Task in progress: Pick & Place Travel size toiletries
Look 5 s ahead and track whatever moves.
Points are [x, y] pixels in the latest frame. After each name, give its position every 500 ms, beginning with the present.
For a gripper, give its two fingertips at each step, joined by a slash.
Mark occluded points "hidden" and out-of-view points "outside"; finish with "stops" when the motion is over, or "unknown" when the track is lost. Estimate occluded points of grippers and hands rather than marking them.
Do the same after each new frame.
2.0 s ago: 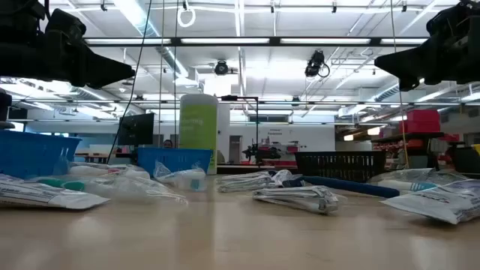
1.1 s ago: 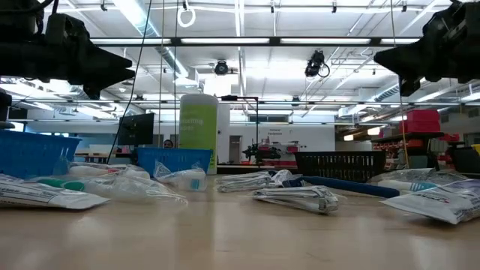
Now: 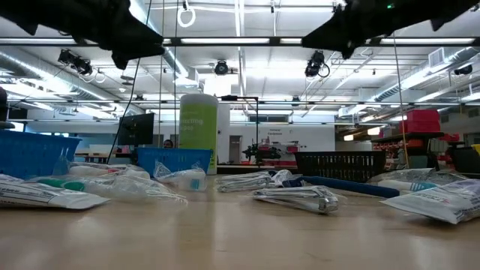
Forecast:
wrapped pink toothbrush: [105, 171] [105, 171] [105, 171] [105, 171] [105, 173] [122, 157] [165, 116] [177, 114] [187, 143] [185, 152] [185, 156]
blue plastic basket: [33, 155] [33, 155] [33, 155] [33, 155] [33, 155] [29, 155] [19, 156] stops
robot's left gripper: [166, 54]/[165, 44] [160, 101]/[161, 96] [153, 125]/[153, 123] [121, 144]/[129, 139] [115, 179]/[124, 178] [127, 174]/[129, 174] [187, 111]/[187, 111] [195, 115]/[195, 115] [195, 144]/[196, 144] [194, 138]/[198, 140] [202, 120]/[205, 118]
robot's right gripper: [298, 44]/[298, 45] [269, 73]/[270, 74] [270, 76]/[270, 77] [270, 78]/[271, 79] [270, 79]/[271, 79] [271, 79]/[271, 80] stops

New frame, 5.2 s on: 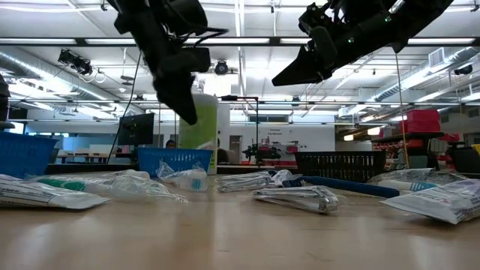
robot's left gripper: [189, 125]/[191, 123] [150, 105]/[151, 106] [156, 60]/[158, 58] [177, 56]/[178, 54] [183, 48]/[185, 45] [186, 43]/[188, 41] stops
robot's right gripper: [272, 82]/[272, 83] [268, 73]/[268, 73] [264, 60]/[265, 61] [256, 47]/[257, 49] [225, 88]/[226, 89] [249, 149]/[250, 149] [257, 175]/[255, 172] [260, 179]/[258, 177] [248, 136]/[248, 136] [260, 173]/[262, 171] [261, 180]/[262, 179]

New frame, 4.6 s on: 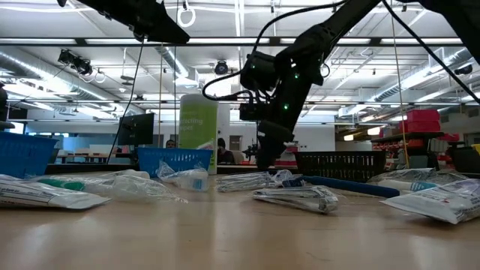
blue disposable razor: hidden hidden [257, 101] [296, 113] hidden hidden hidden hidden hidden hidden hidden
robot's right gripper: [259, 175]/[261, 172] [261, 180]/[262, 179] [252, 141]/[252, 141] [311, 102]/[312, 103] [349, 154]/[350, 153] [332, 142]/[336, 143] [297, 105]/[299, 112] [402, 69]/[394, 93] [470, 156]/[439, 168] [461, 156]/[417, 168] outside/[434, 196]

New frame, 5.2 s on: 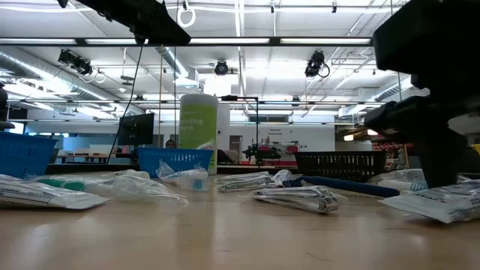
white toothpaste tube with red cap: [443, 201] [433, 200] [393, 115] hidden hidden hidden hidden hidden hidden hidden hidden
robot's left gripper: [188, 43]/[190, 40] [188, 43]/[190, 40] [188, 43]/[190, 40] [188, 43]/[190, 40] [188, 42]/[190, 40] [188, 42]/[191, 39] [188, 42]/[191, 39] [190, 40]/[192, 35] [194, 37]/[195, 30] [240, 75]/[240, 68] [249, 155]/[249, 155]
robot's right gripper: outside/[439, 204] outside/[443, 213] [422, 125]/[398, 134] outside outside outside outside [377, 37]/[381, 51] [316, 21]/[323, 26] [276, 51]/[279, 57] [274, 60]/[278, 64]

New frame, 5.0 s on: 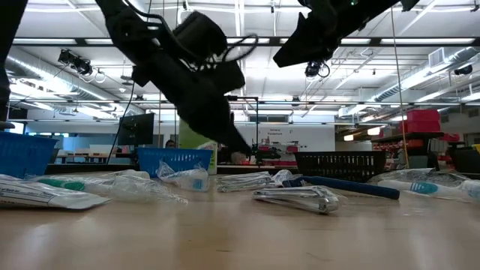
wrapped silver nail clipper: [244, 178] [242, 178] [240, 176] [178, 124] [96, 102] [6, 121] hidden hidden hidden hidden hidden
wrapped blue and white toothbrush: [182, 178] [182, 178] [182, 178] [182, 178] [182, 178] [182, 178] [182, 178] [182, 178] [183, 178] [184, 178] [184, 144]
robot's left gripper: [249, 155]/[249, 155] [243, 179]/[243, 181] [240, 180]/[240, 180] [212, 115]/[213, 115] [77, 99]/[78, 98] outside outside [94, 52]/[96, 47] [188, 82]/[182, 77] [190, 187]/[172, 195] [184, 166]/[182, 167]
robot's right gripper: [274, 60]/[278, 64] [274, 60]/[278, 64] [274, 60]/[278, 64] [275, 61]/[278, 65] [270, 39]/[278, 44] [268, 27]/[276, 31] [254, 18]/[259, 25] [242, 32]/[250, 45] [262, 83]/[271, 95] [284, 108]/[293, 117] [285, 109]/[292, 116]

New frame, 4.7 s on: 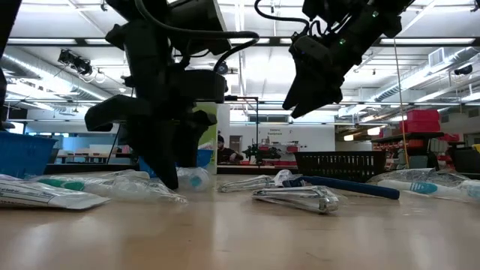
wrapped blue and white toothbrush: [185, 178] [184, 122] [185, 111] [187, 129] [190, 145] [192, 152] stops
blue disposable razor: [342, 186] [342, 186] [342, 186] [342, 186] [342, 186] [342, 186] [342, 186] [342, 186] [342, 186] [340, 170] [341, 133]
robot's left gripper: [184, 195]/[167, 201] [194, 121]/[194, 121] [214, 97]/[215, 97] [196, 127]/[198, 127] [194, 129]/[201, 129] [215, 116]/[220, 114] [217, 78]/[220, 74] [213, 83]/[217, 79] stops
robot's right gripper: [284, 109]/[293, 117] [285, 109]/[292, 116] [283, 108]/[291, 115] [279, 104]/[287, 112] [278, 102]/[285, 110] [267, 85]/[272, 93] [285, 42]/[285, 64] [333, 151]/[334, 155] [335, 198]/[336, 194] [321, 180]/[322, 180] [338, 117]/[339, 117]

